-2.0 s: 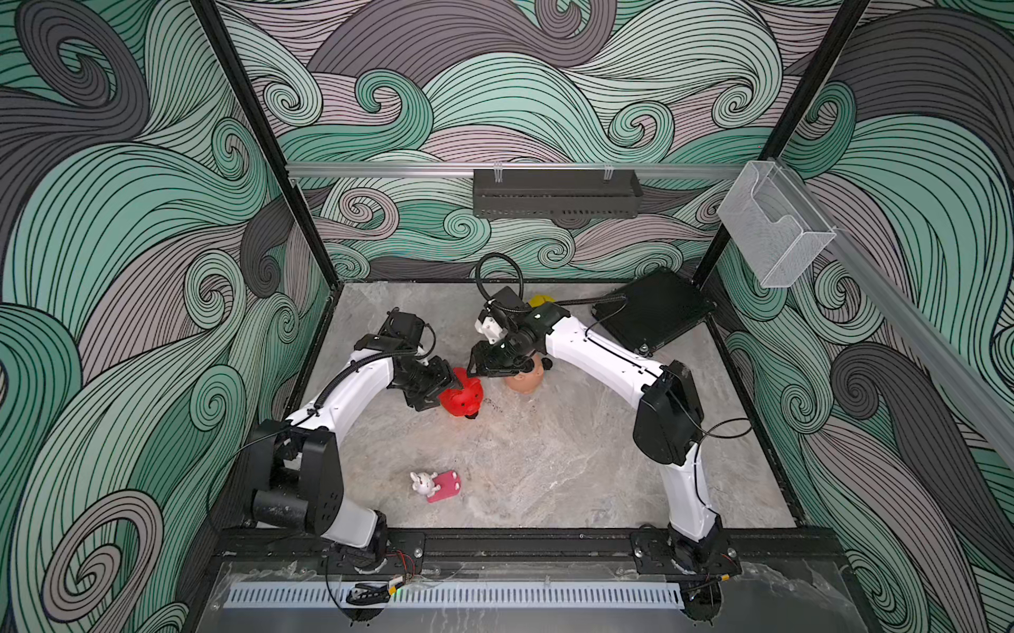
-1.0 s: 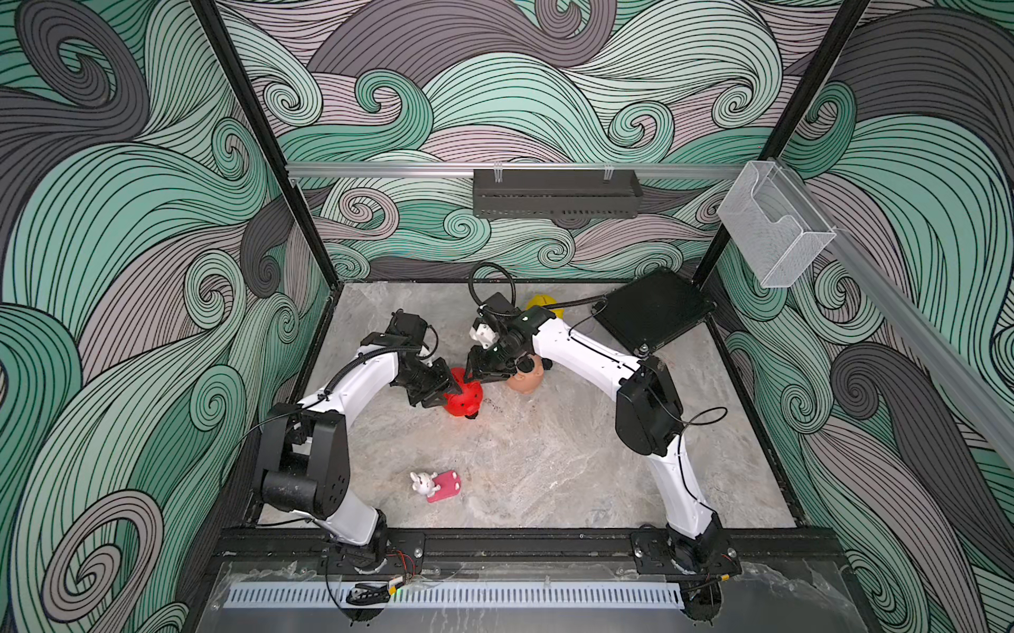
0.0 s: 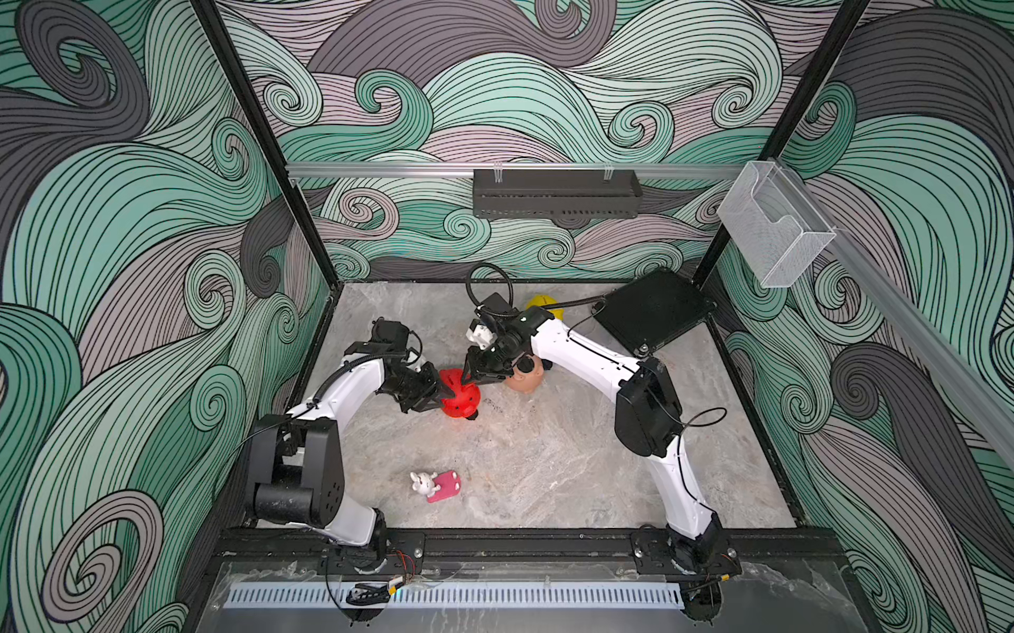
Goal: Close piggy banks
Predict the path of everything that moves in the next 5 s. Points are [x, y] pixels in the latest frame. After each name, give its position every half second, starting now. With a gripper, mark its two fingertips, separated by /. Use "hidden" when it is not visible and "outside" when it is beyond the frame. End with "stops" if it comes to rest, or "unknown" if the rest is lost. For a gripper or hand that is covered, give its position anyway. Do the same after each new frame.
red piggy bank: [459, 394] [456, 394] [453, 395] [443, 399] [437, 401] [437, 401] [436, 402] [439, 401] [438, 401] stops
robot's left gripper: [443, 404]/[451, 397] [439, 407]/[446, 399] [434, 409]/[442, 401] [420, 427]/[429, 419] [413, 430]/[423, 421] [408, 429]/[418, 420] [405, 427]/[415, 417] [409, 419]/[419, 410] [408, 416]/[419, 405] [400, 405]/[416, 386] [405, 418]/[421, 398]
robot's right gripper: [461, 382]/[473, 383] [458, 385]/[470, 386] [455, 391]/[465, 391] [452, 393]/[462, 393] [452, 393]/[463, 393] [433, 366]/[451, 364] [434, 377]/[452, 376] [438, 383]/[455, 383] [444, 370]/[466, 368] [442, 376]/[465, 375] [432, 371]/[453, 372]

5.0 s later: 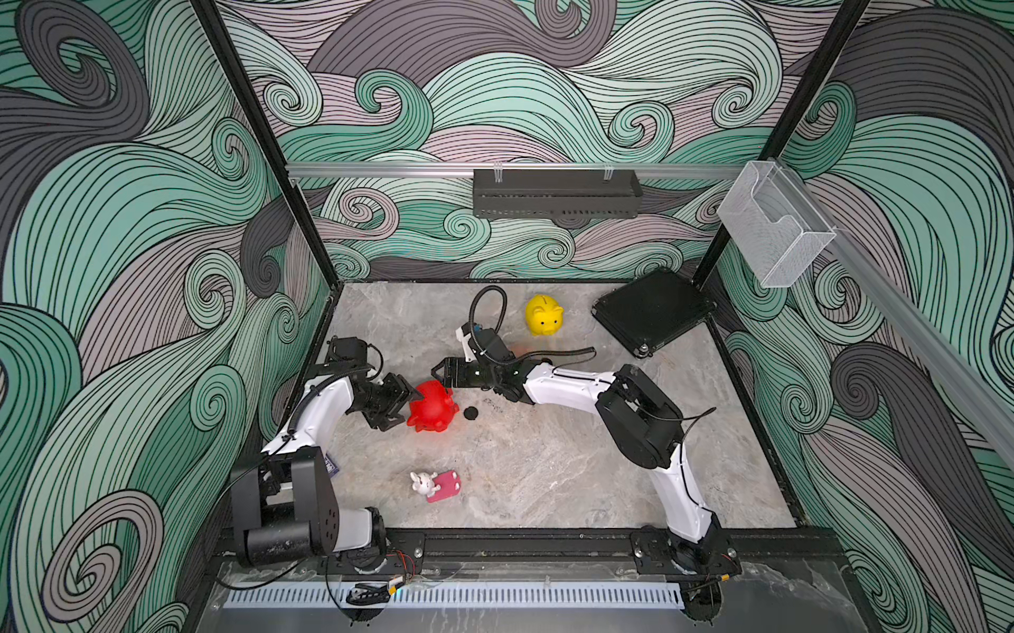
red piggy bank: [431, 405] [434, 405] [439, 405] [442, 402] stops
black round plug: [471, 413] [471, 413] [471, 413] [471, 413] [481, 410] [507, 402] [507, 402] [507, 402] [507, 402] hidden hidden
robot's left gripper: [405, 418]/[421, 398] [412, 416]/[426, 398] [419, 413]/[429, 397] [423, 414]/[433, 398] [424, 410]/[433, 395] [417, 423]/[428, 408] [415, 423]/[427, 408] [412, 424]/[423, 408] [403, 394]/[413, 379] [409, 378]/[420, 362] [415, 383]/[427, 367]
robot's right gripper: [432, 371]/[453, 372] [427, 370]/[445, 371] [426, 368]/[442, 371] [426, 364]/[440, 369] [427, 355]/[440, 360] [414, 365]/[427, 370] [413, 369]/[426, 374] [404, 367]/[419, 371] [432, 358]/[453, 357] [478, 406]/[502, 401] [460, 424]/[484, 415]

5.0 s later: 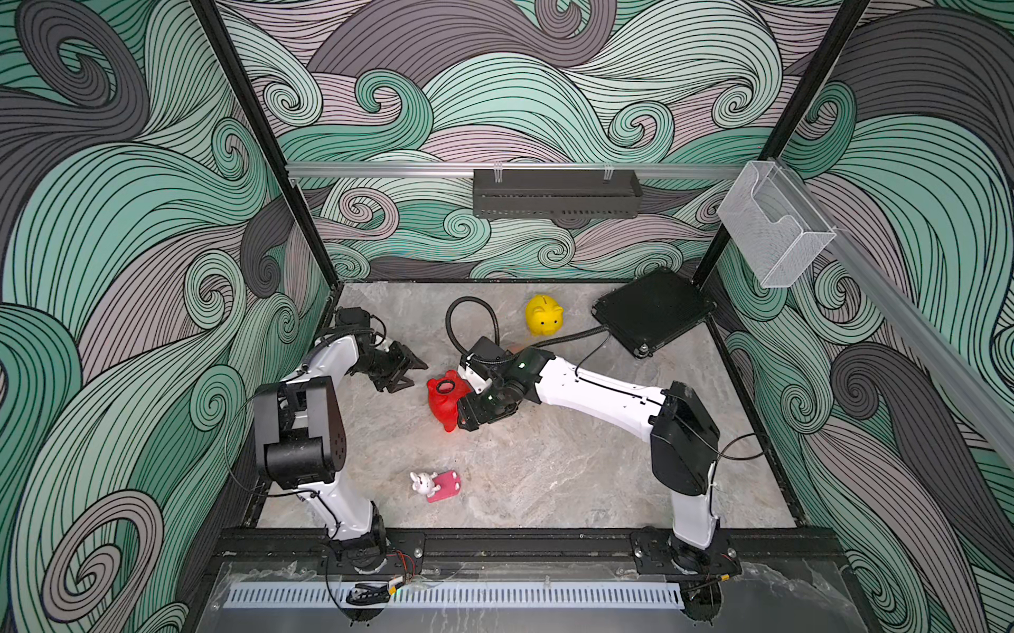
robot's left gripper: [415, 383]/[427, 367] [418, 381]/[430, 365] [422, 386]/[434, 371] [424, 401]/[436, 386] [423, 406]/[435, 391] [422, 413]/[434, 398] [415, 360]/[427, 347] [429, 373]/[440, 361] [441, 387]/[451, 376] stops

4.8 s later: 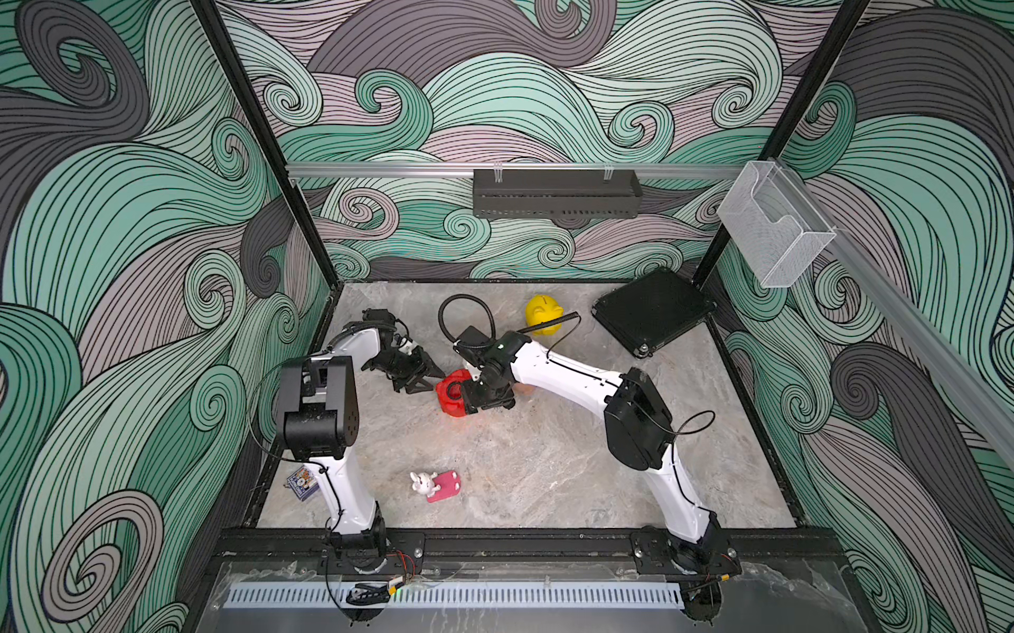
robot's left gripper: [434, 389]/[445, 378] [433, 392]/[444, 381] [433, 381]/[444, 370] [436, 383]/[447, 372] [434, 396]/[446, 385] [428, 400]/[440, 389] [420, 401]/[435, 390] stops
robot's right gripper: [467, 410]/[487, 405] [474, 409]/[494, 403] [485, 400]/[501, 396] [485, 398]/[499, 395] [488, 397]/[501, 394] [484, 393]/[496, 390] [479, 390]/[491, 387] [493, 390]/[504, 388] [504, 396]/[511, 394] stops

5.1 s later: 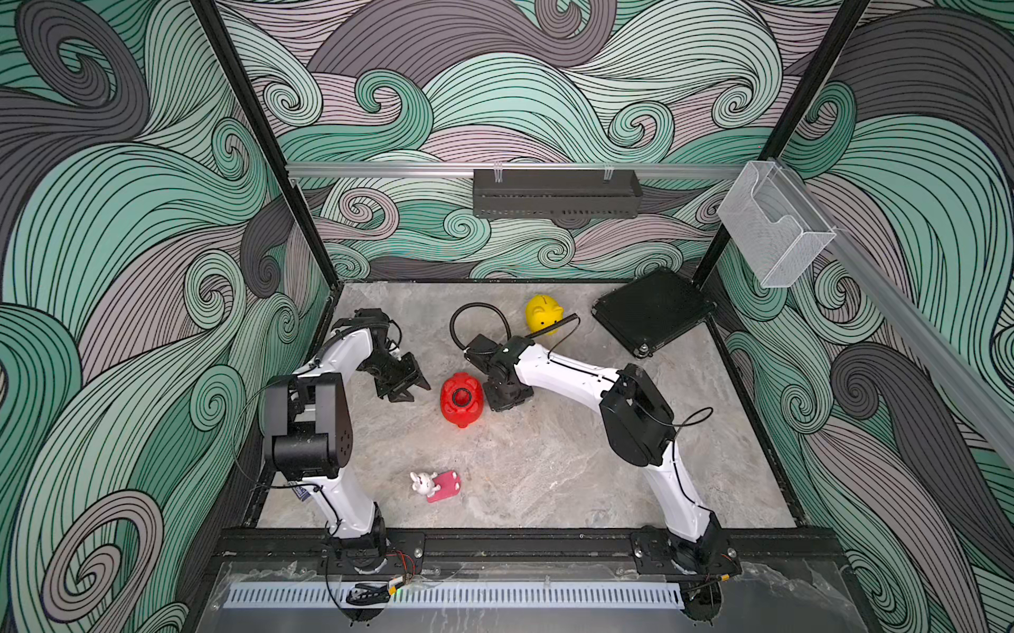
robot's right gripper: [505, 403]/[510, 401] [506, 404]/[512, 402] [506, 405]/[510, 404] [504, 406]/[507, 404] [501, 396]/[509, 392] [501, 396]/[507, 393] [502, 400]/[508, 396] [506, 407]/[512, 403] [505, 410]/[509, 407] [513, 425]/[513, 424] [536, 442]/[537, 442]

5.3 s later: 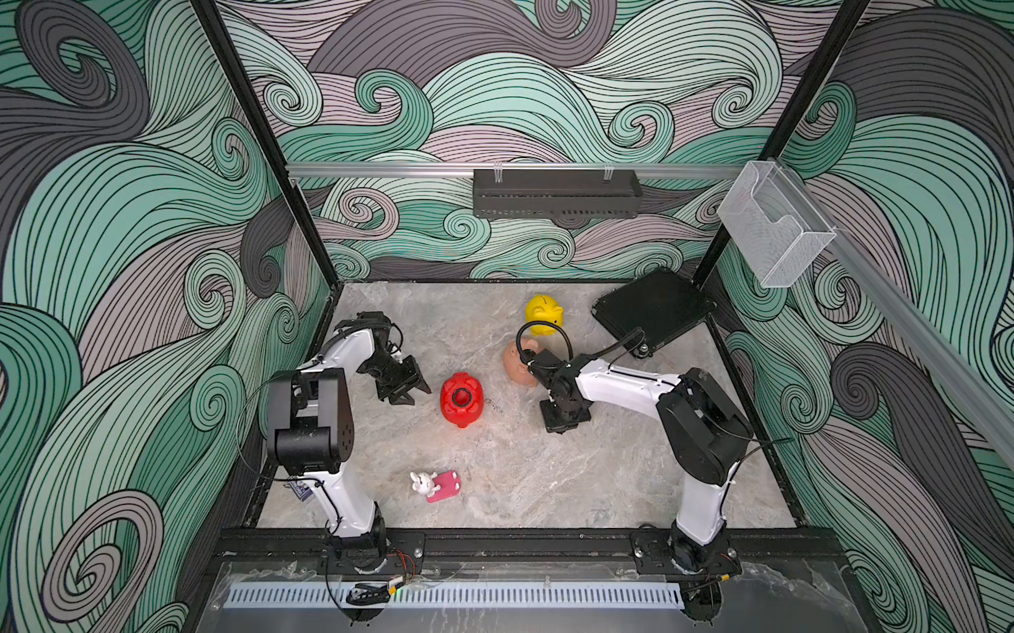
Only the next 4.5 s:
robot's right gripper: [559, 428]/[559, 428] [554, 421]/[562, 420] [557, 419]/[558, 419] [556, 417]/[557, 417] [545, 386]/[545, 386] [504, 364]/[505, 364] [471, 391]/[471, 391] [462, 396]/[463, 396] stops

